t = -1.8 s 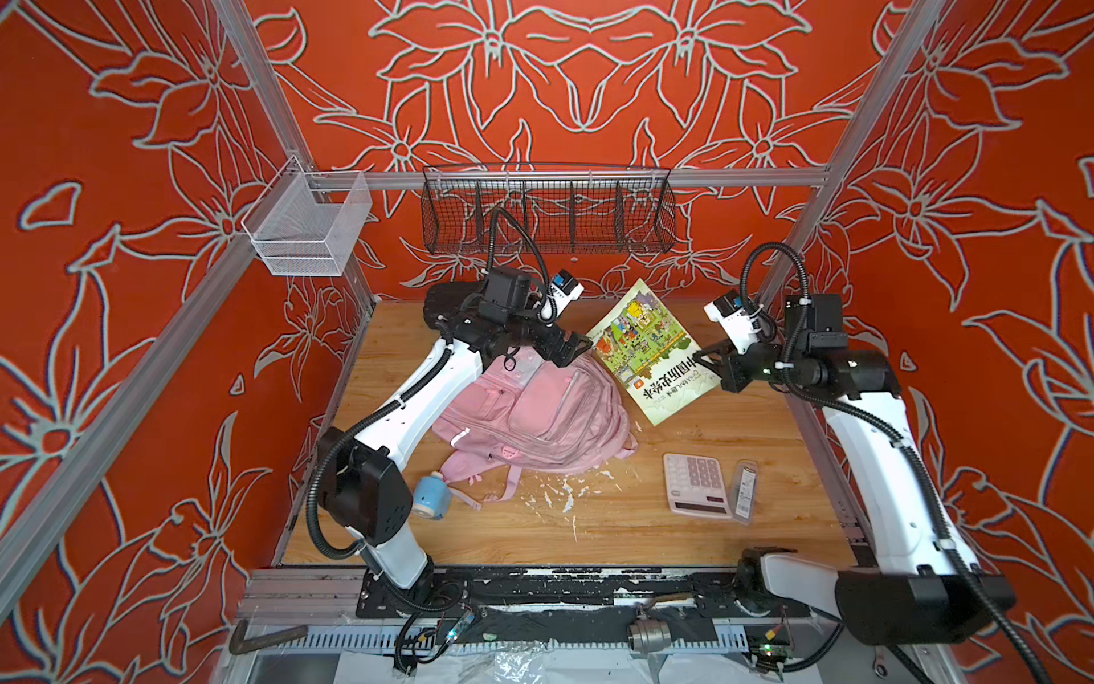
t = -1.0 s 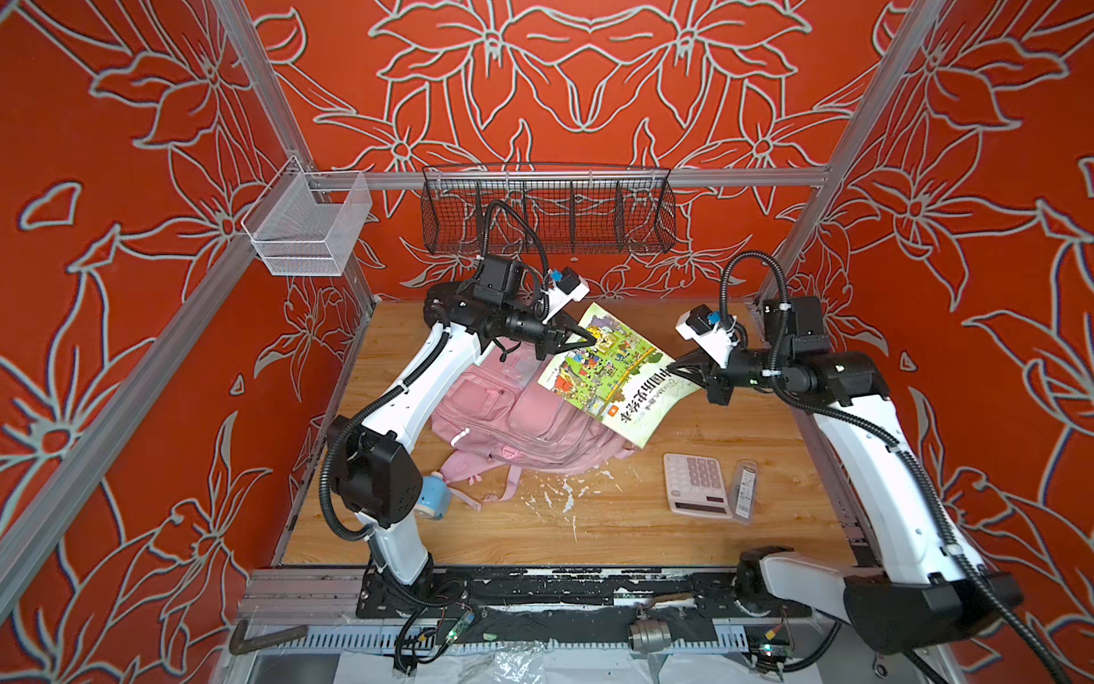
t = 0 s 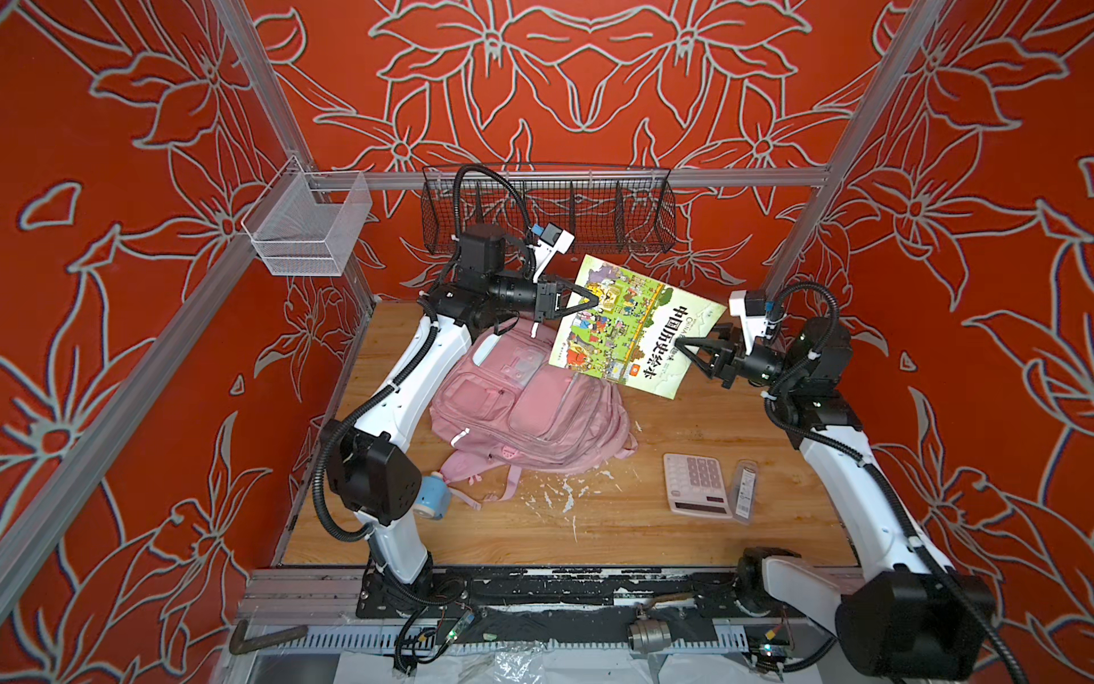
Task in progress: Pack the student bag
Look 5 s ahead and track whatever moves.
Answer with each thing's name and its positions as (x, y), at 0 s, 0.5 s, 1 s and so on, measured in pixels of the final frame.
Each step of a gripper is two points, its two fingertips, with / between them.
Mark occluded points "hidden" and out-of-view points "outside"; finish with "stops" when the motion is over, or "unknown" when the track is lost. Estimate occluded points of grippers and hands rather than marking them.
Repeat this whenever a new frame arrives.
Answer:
yellow-green picture book: (634, 327) (672, 323) (687, 345) (676, 357) (664, 369) (646, 380) (619, 386) (601, 391) (586, 395) hidden hidden
pink backpack: (528, 405) (528, 405) (530, 405) (544, 404) (558, 402) (563, 400) (570, 397) (577, 396) stops
robot's left gripper: (597, 301)/(597, 302) (538, 303)/(566, 303) (551, 396)/(580, 408) (566, 412)/(567, 412) (564, 360)/(565, 360) (563, 356)/(564, 355) (578, 358)/(579, 358) (590, 358)/(591, 358) (590, 354)/(591, 354) (581, 351)/(605, 363) (537, 439)/(543, 464)
robot's right gripper: (676, 343)/(680, 333) (701, 341)/(701, 341) (712, 357)/(712, 357) (709, 364)/(709, 364) (686, 377)/(686, 377) (688, 392)/(689, 393) (641, 384)/(642, 384) (595, 386)/(598, 388) (634, 370)/(659, 385) (684, 381)/(718, 392) (667, 408)/(694, 415)

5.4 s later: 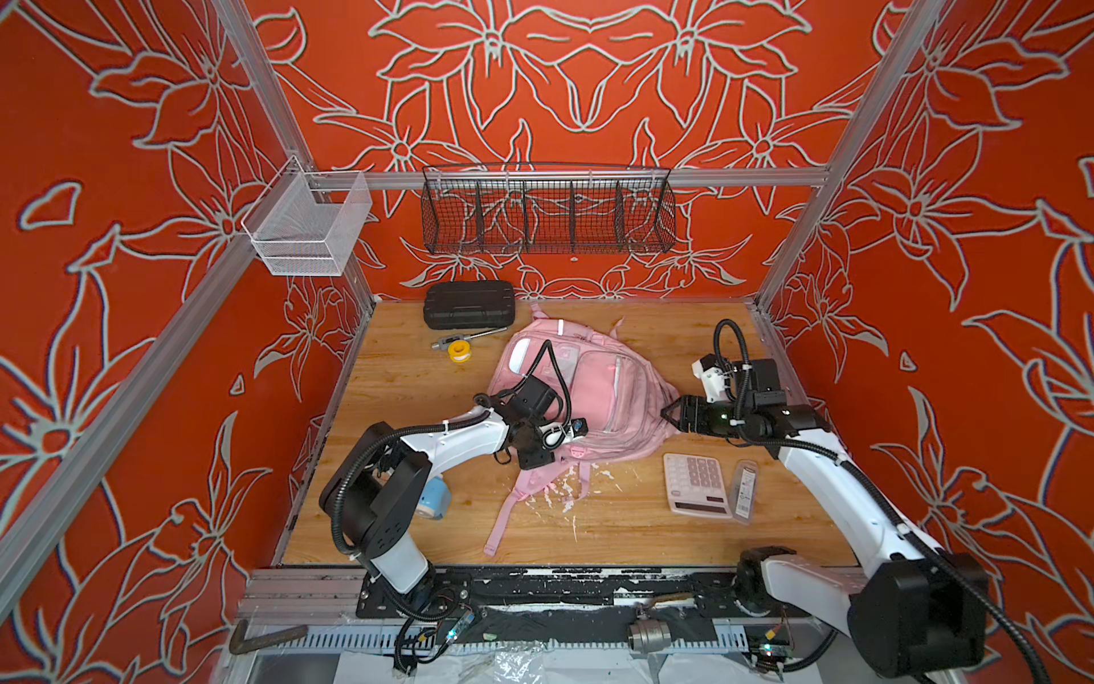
pink backpack: (581, 395) (592, 390) (601, 389) (601, 390) (599, 392) (598, 392) (595, 394) (591, 398) (610, 386) (603, 380) (599, 380)
robot's left gripper: (546, 443)/(550, 462) (574, 432)/(574, 432) (595, 420)/(595, 420) (600, 422)/(600, 423) (599, 422)/(600, 422) (598, 425)/(598, 425) (594, 430)/(595, 431) (580, 444)/(580, 445) (583, 428)/(587, 435) (574, 414)/(604, 418) (605, 445)/(627, 421)
robot's right gripper: (661, 411)/(682, 414) (646, 424)/(652, 418) (615, 446)/(621, 433) (610, 425)/(616, 417) (618, 419)/(619, 418) (609, 423)/(612, 420) (627, 424)/(628, 424) (673, 421)/(674, 421) (675, 430)/(676, 430) (660, 431)/(661, 430) (662, 432)/(662, 431)

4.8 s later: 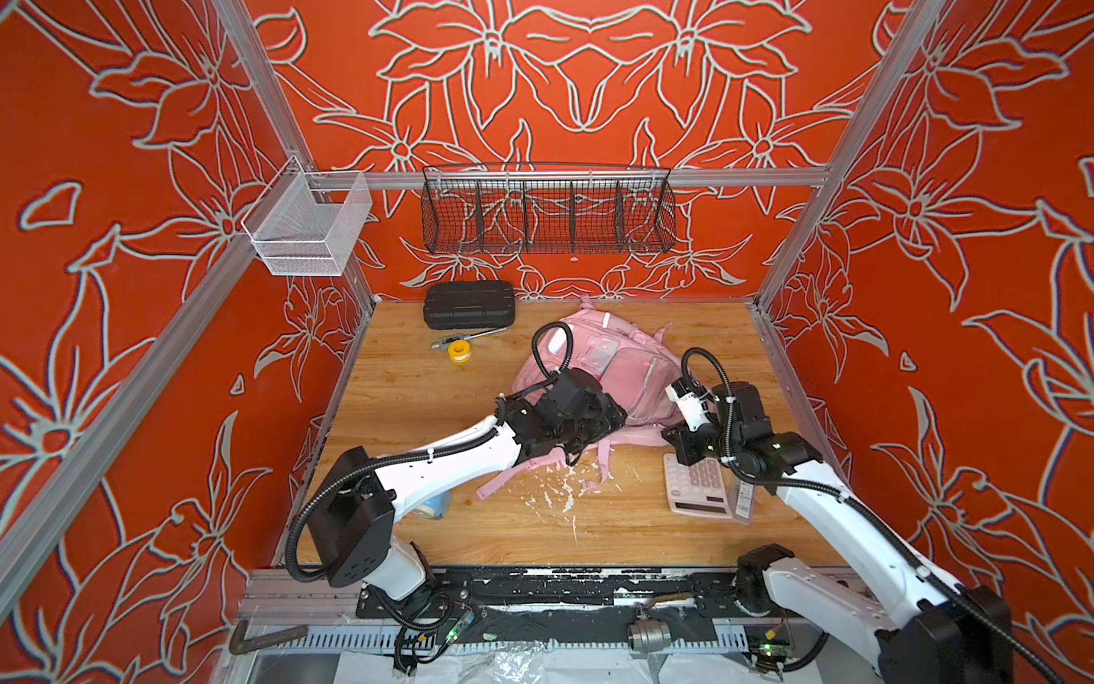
pink backpack: (600, 380) (597, 380) (597, 378) (607, 376) (615, 375) (621, 376) (624, 375) (623, 374) (619, 375) (613, 380) (609, 381)
robot's left gripper: (596, 432)/(624, 414) (614, 446)/(627, 423) (612, 425)/(613, 424) (592, 412)/(593, 412) (587, 400)/(587, 400) (557, 382)/(576, 370) (600, 427)/(617, 406) (622, 426)/(628, 414) (598, 411)/(598, 410) (581, 418)/(582, 417) (577, 421)/(577, 420)
robot's right gripper: (661, 431)/(662, 431) (660, 433)/(661, 433) (666, 430)/(667, 430) (685, 413)/(686, 412) (684, 421)/(685, 420) (646, 429)/(647, 429) (645, 428)/(646, 427) (649, 428)/(650, 428) (664, 417)/(665, 417) (697, 403)/(698, 403) (694, 393)/(695, 393)

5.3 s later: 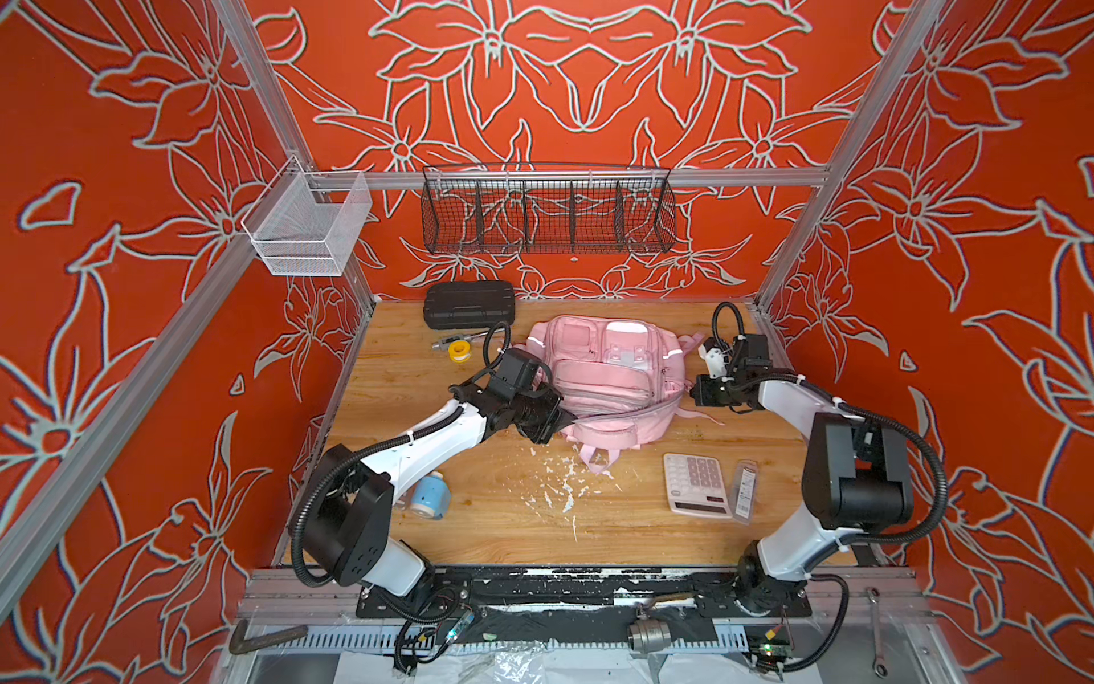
pink backpack: (607, 381) (604, 390) (601, 394) (596, 396) (591, 397) (585, 399) (570, 406) (563, 411) stops
robot's left gripper: (574, 420)/(574, 419) (570, 422)/(585, 410) (608, 400)/(625, 420) (622, 409)/(628, 434) (628, 410)/(629, 411) (602, 382)/(603, 383) (585, 393)/(585, 393) stops
robot's right gripper: (692, 389)/(693, 389) (697, 368)/(711, 368) (701, 372)/(723, 368) (699, 379)/(722, 376) (693, 381)/(713, 377) (660, 384)/(675, 374) (640, 376)/(648, 366) (626, 387)/(629, 376) (622, 400)/(623, 392) (628, 396)/(629, 389) (628, 394)/(630, 387)

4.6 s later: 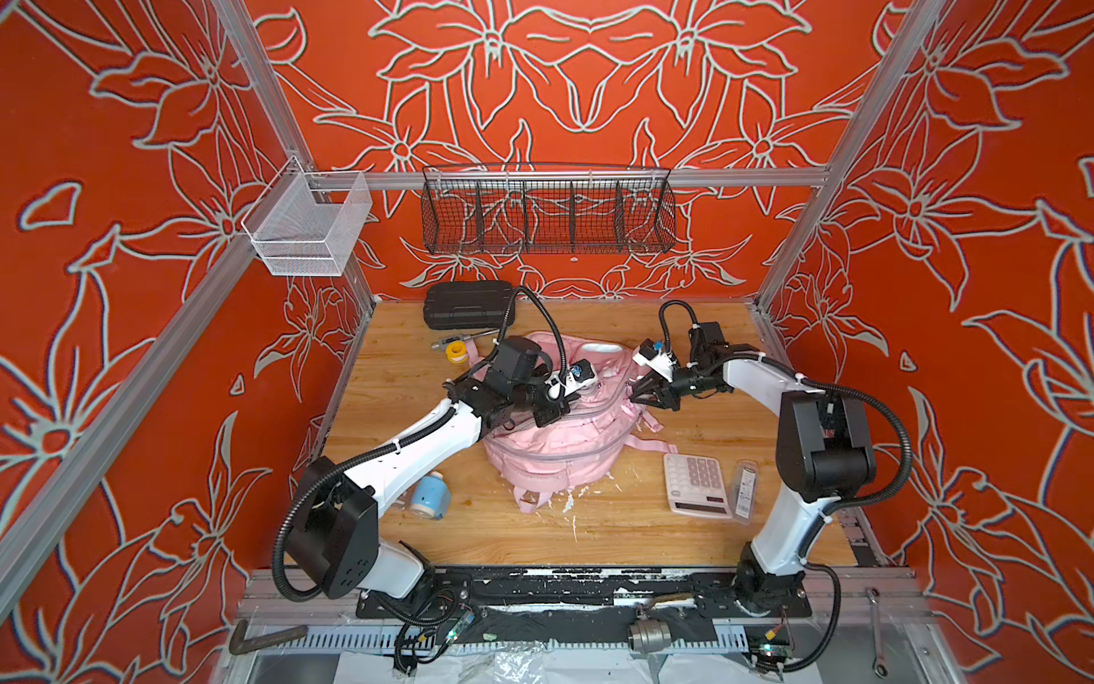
pink backpack: (561, 412) (561, 412) (561, 412) (574, 424) (583, 420) (587, 417) (585, 413) (596, 409) (601, 401) (603, 395) (605, 390)
robot's left gripper: (578, 394)/(578, 395) (578, 393)/(578, 394) (578, 393)/(578, 394) (593, 401)/(593, 402) (615, 388)/(616, 388) (592, 389)/(609, 402) (574, 415)/(581, 424) (599, 414)/(600, 414) (614, 399)/(616, 399) (613, 387)/(626, 385) (585, 396)/(611, 413)
robot's right gripper: (629, 397)/(630, 389) (628, 392)/(629, 386) (629, 388)/(629, 387) (639, 376)/(639, 376) (648, 398)/(649, 397) (648, 399)/(649, 399) (650, 393)/(651, 393) (657, 373)/(658, 373) (652, 399)/(652, 399) (642, 406)/(643, 406) (651, 395)/(651, 395)

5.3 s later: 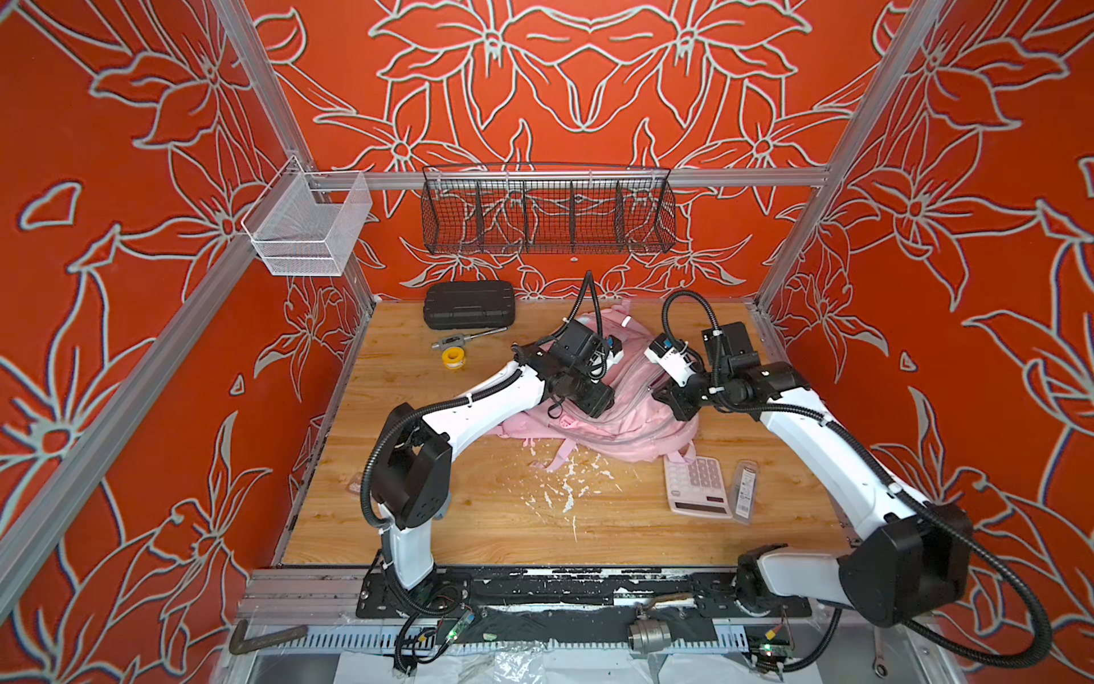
pink backpack: (607, 388) (617, 385) (629, 373) (636, 370) (643, 368) (646, 368) (644, 369) (626, 378) (605, 380) stops
robot's left gripper: (592, 389)/(610, 404) (612, 395)/(613, 396) (640, 368)/(641, 368) (654, 352)/(655, 351) (664, 331)/(665, 330) (670, 323)/(671, 322) (672, 324)/(672, 323) (623, 341)/(624, 341) (609, 369)/(610, 369) (607, 373)/(616, 372) (597, 367)/(625, 370)
robot's right gripper: (652, 393)/(652, 393) (663, 376)/(664, 375) (668, 378)/(669, 378) (657, 394)/(658, 394) (640, 384)/(641, 384) (628, 384)/(629, 384) (620, 387)/(620, 386) (614, 389)/(630, 374) (661, 367)/(682, 360) (675, 367)/(696, 366) (691, 409)/(713, 422)

